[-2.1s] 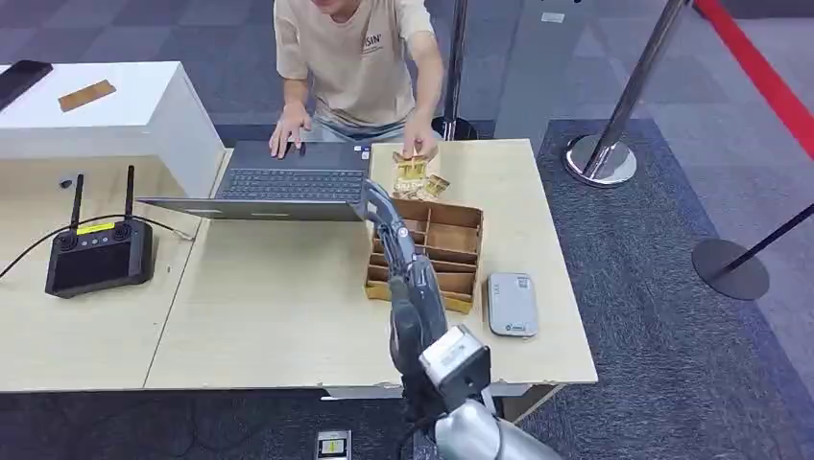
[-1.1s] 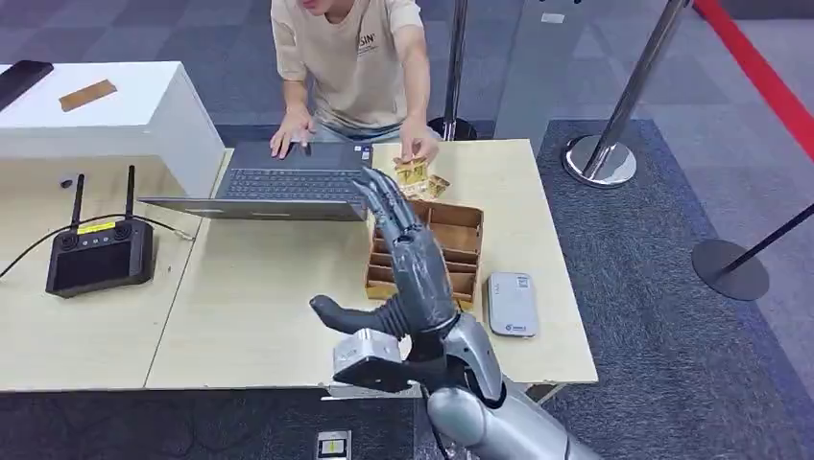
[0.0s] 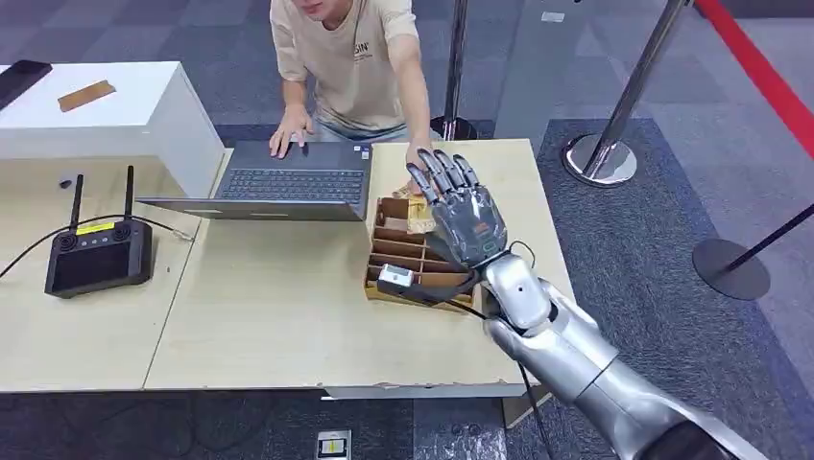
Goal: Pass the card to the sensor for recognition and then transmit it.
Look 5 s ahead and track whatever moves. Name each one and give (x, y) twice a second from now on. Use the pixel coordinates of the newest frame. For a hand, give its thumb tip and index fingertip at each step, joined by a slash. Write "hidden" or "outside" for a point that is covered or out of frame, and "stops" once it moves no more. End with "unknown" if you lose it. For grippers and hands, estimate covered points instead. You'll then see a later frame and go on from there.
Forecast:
yellow printed card: (424, 212) (438, 219) hidden hidden (499, 259) (529, 282) (534, 292) (530, 294) (526, 285) (531, 241) (535, 206)
yellow printed card: hidden (427, 187) (427, 187) (426, 164) (431, 182) (441, 243) (441, 259) stops
robot hand: (427, 238)/(408, 166) (435, 229)/(425, 196) (433, 222)/(426, 203) (456, 236)/(457, 221) (491, 260)/(497, 247) (521, 284)/(527, 269) (526, 291)/(533, 276) (522, 293)/(529, 279) (519, 282)/(526, 268) (524, 238)/(531, 224) (519, 199)/(524, 184)
human hand on the left: (312, 132)/(303, 145) (312, 133)/(301, 146) (312, 132)/(301, 145) (310, 132)/(293, 148) (309, 132)/(286, 153) (308, 132)/(284, 156) (310, 134)/(284, 157) (311, 137)/(285, 160) (311, 138)/(287, 160) (310, 136)/(292, 152) (309, 135)/(297, 146)
human hand on the right: (412, 188)/(425, 194) (425, 193)/(436, 201) (401, 169)/(407, 176) (412, 148)/(418, 157) (425, 172)/(435, 182) (424, 233)/(440, 243) (419, 234)/(435, 245) (410, 210)/(424, 217) (411, 194)/(420, 201) (454, 193)/(451, 204) (480, 190)/(470, 204)

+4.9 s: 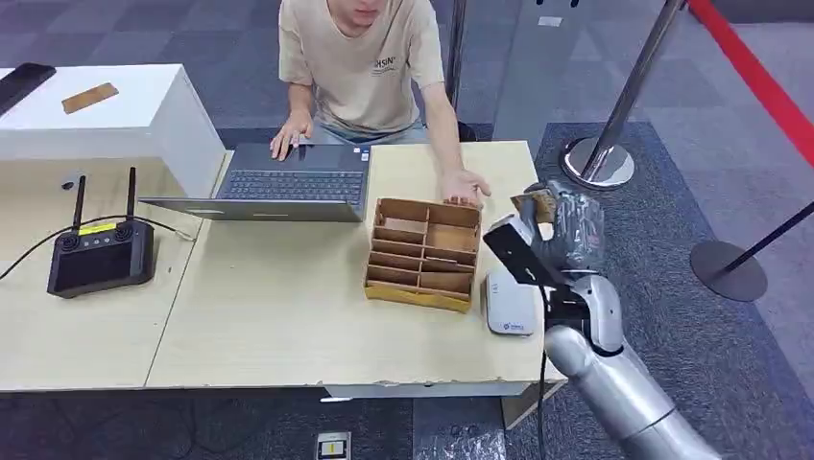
yellow printed card: (535, 206) hidden hidden hidden hidden hidden hidden (429, 191) (426, 192) (422, 193) (416, 193)
robot hand: (528, 203)/(534, 188) (484, 183)/(485, 167) (440, 163)/(435, 145) (416, 162)/(404, 136) (421, 183)/(407, 135) (419, 198)/(421, 130) (423, 234)/(429, 175) (440, 237)/(441, 214) (438, 247)/(440, 222) (431, 261)/(436, 222) (426, 271)/(436, 227)
human hand on the right: (488, 192)/(476, 206) (447, 184)/(445, 197) (406, 176)/(414, 187) (389, 173)/(403, 184) (404, 180)/(418, 191) (407, 191)/(419, 200) (404, 193)/(414, 201) (401, 182)/(414, 194) (397, 183)/(412, 194) (392, 189)/(409, 197) (389, 192)/(406, 198)

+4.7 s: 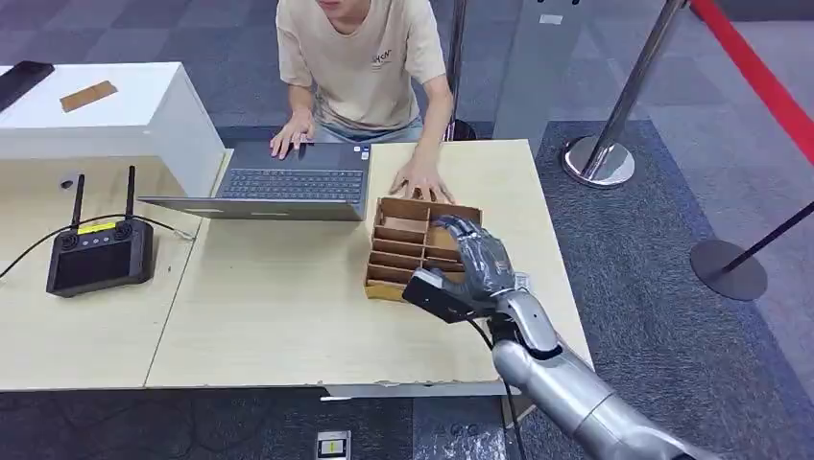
yellow printed card: (421, 193) (413, 192) (413, 192) (418, 189) (434, 182) (449, 176) (445, 180) (438, 173) (417, 181) (419, 186) (421, 187)
yellow printed card: (441, 260) (441, 260) (441, 260) (441, 260) (441, 260) (441, 260) (441, 260) (441, 260) (443, 237) (450, 181) (467, 125)
yellow printed card: (416, 194) (411, 193) (412, 193) (418, 191) (434, 183) (449, 177) (445, 182) (438, 174) (417, 183) (416, 188) (417, 190)
robot hand: (429, 267)/(434, 222) (424, 273)/(437, 230) (422, 277)/(433, 240) (421, 278)/(432, 243) (430, 274)/(436, 236) (443, 266)/(440, 235) (445, 264)/(444, 252) (444, 263)/(443, 253) (448, 243)/(447, 230) (469, 187)/(470, 174) (488, 134)/(490, 123)
human hand on the left: (310, 139)/(296, 149) (310, 139)/(296, 150) (310, 137)/(295, 149) (308, 136)/(294, 147) (308, 135)/(294, 147) (308, 136)/(294, 148) (308, 136)/(294, 149) (308, 137)/(294, 150) (308, 137)/(294, 150) (308, 134)/(295, 147) (308, 121)/(299, 131)
human hand on the right: (390, 191)/(408, 198) (388, 193)/(404, 198) (391, 193)/(409, 198) (405, 190)/(420, 197) (428, 173)/(436, 189) (445, 172)/(461, 170) (438, 177)/(451, 177) (436, 169)/(444, 174) (421, 174)/(425, 182) (422, 178)/(432, 184) (427, 165)/(435, 177)

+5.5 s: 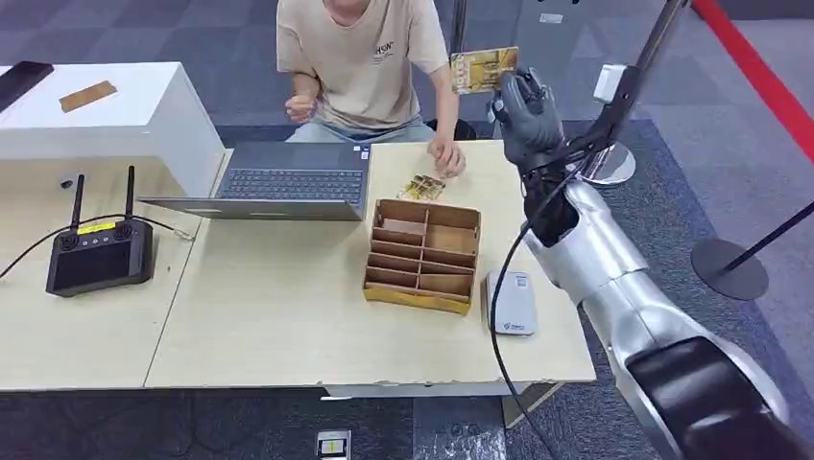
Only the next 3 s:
yellow printed card: (485, 70) (478, 75) (449, 90) (425, 135) hidden hidden hidden
robot hand: (506, 80)/(511, 72) (495, 83)/(501, 74) (451, 98)/(455, 71) (441, 156)/(447, 91) (494, 218)/(509, 156) (548, 280)/(571, 221) (580, 318)/(608, 260)
human hand on the left: (309, 107)/(303, 116) (312, 139)/(303, 144) (313, 140)/(305, 145) (312, 139)/(305, 145) (310, 137)/(301, 148) stops
human hand on the right: (432, 151)/(439, 169) (448, 80)/(453, 121) (436, 95)/(443, 113) (421, 133)/(432, 142) (412, 154)/(424, 163) (403, 176)/(416, 185) (398, 189)/(411, 198)

